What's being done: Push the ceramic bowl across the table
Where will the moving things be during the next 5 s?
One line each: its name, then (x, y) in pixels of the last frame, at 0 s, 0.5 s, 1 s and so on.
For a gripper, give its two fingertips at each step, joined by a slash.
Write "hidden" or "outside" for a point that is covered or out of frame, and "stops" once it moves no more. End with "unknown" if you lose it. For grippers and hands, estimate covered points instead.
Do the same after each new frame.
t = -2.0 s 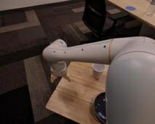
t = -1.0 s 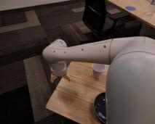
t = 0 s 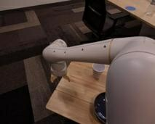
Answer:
robot's right gripper: (54, 81)/(70, 79) (54, 81)/(70, 79) (54, 81)/(70, 79) (54, 81)/(70, 79) (54, 81)/(70, 79) (55, 81)/(70, 79) (72, 77)/(87, 80) (89, 79)/(104, 86) (97, 79)/(112, 87) (127, 92)/(145, 104) (133, 101)/(153, 112)

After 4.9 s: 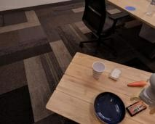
dark blue ceramic bowl: (110, 108) (110, 108) (110, 108) (105, 109) (95, 109) (96, 109) (96, 109) (96, 109) (89, 111) (83, 114) (83, 114)
robot's right gripper: (133, 100)/(153, 111) (132, 103)/(152, 113) (128, 104)/(147, 113) (124, 106)/(143, 112) (101, 104)/(116, 102) (100, 103)/(115, 101) (108, 97)/(122, 99) (115, 95)/(130, 97) (103, 110)/(115, 105) (91, 110)/(102, 100) (93, 108)/(104, 99)

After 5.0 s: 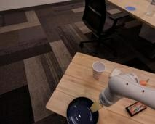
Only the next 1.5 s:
robot's right gripper: (93, 108)/(104, 99) (105, 109)/(117, 102) (95, 112)/(105, 103) (68, 104)/(72, 90)

